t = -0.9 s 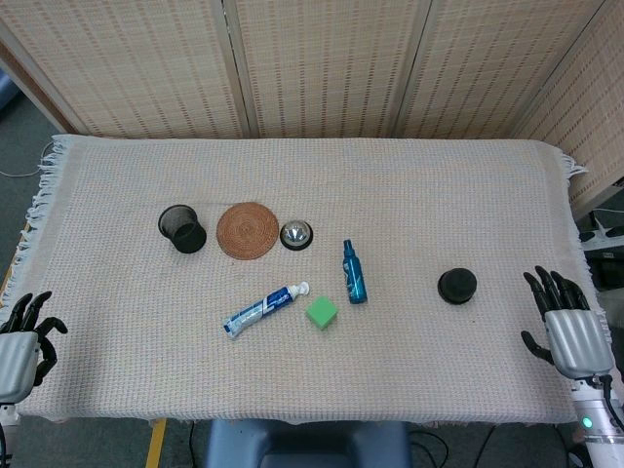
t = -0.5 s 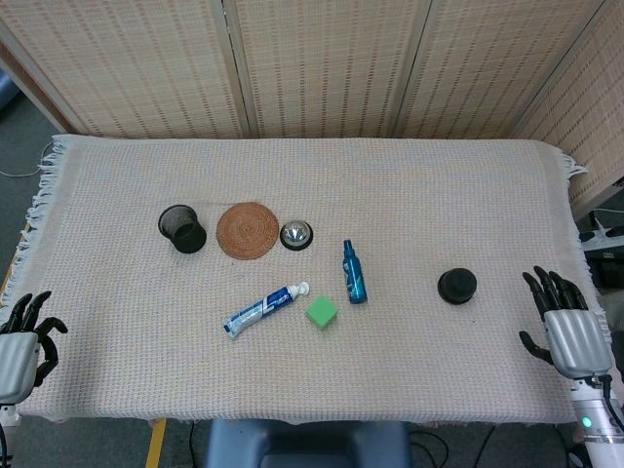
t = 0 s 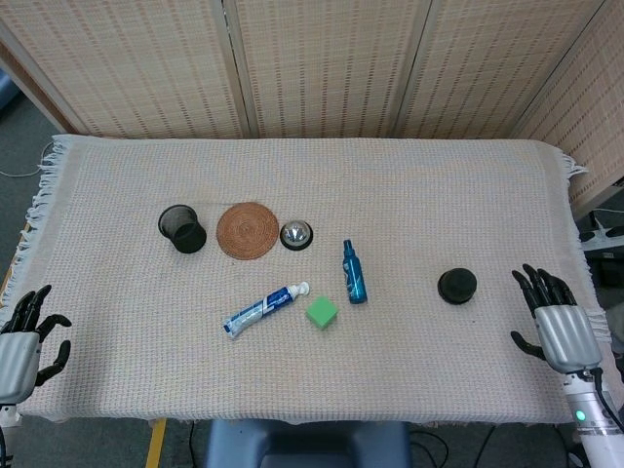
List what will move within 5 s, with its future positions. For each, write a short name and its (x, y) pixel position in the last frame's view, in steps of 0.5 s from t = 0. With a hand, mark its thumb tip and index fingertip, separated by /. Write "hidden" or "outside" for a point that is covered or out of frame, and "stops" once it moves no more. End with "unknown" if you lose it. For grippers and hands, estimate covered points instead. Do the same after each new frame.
black dice cup cover: (458, 286) (458, 286) (458, 286) (458, 286) (458, 286) (461, 285) (470, 280) (463, 269) (501, 276) (467, 268) (465, 263)
black dice cup base: (454, 287) (454, 287) (454, 287) (454, 287) (454, 287) (457, 286) (466, 280) (458, 268) (498, 276) (464, 267) (461, 262)
left robot hand: (66, 341)/(70, 325) (62, 341)/(67, 310) (59, 341)/(61, 309) (60, 339)/(62, 308) (61, 339)/(64, 308) (62, 339)/(65, 308) (64, 340)/(67, 308) (67, 341)/(70, 310) stops
right robot hand: (513, 332)/(514, 272) (489, 315)/(488, 254) (464, 305)/(459, 250) (457, 304)/(453, 252) (449, 307)/(444, 257) (450, 304)/(447, 264) (457, 298)/(457, 263) (448, 288)/(452, 243) (486, 294)/(489, 256) (453, 288)/(456, 245) (450, 284)/(453, 242)

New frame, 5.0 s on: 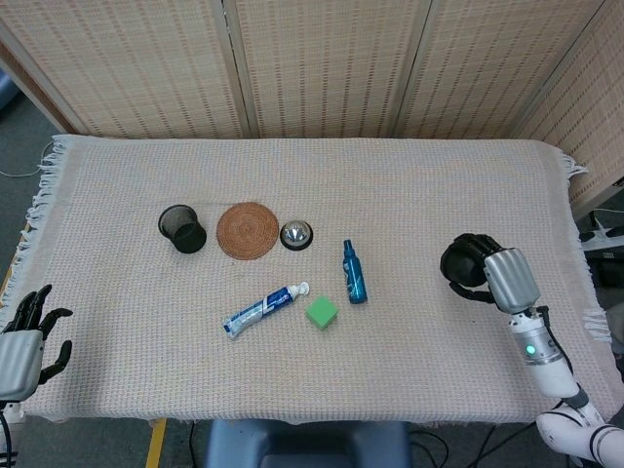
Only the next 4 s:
black dice cup cover: (465, 263) (460, 284) (457, 287) (457, 288) (458, 287) (458, 286) (459, 284) (483, 285) (497, 321)
black dice cup base: (461, 262) (457, 285) stops
right robot hand: (450, 284)/(453, 242) (449, 301)/(447, 268) (447, 304)/(443, 271) (447, 306)/(442, 266) (453, 304)/(445, 254) (459, 303)/(454, 251) (457, 299)/(455, 265) (481, 303)/(480, 267) (498, 338)/(493, 301)

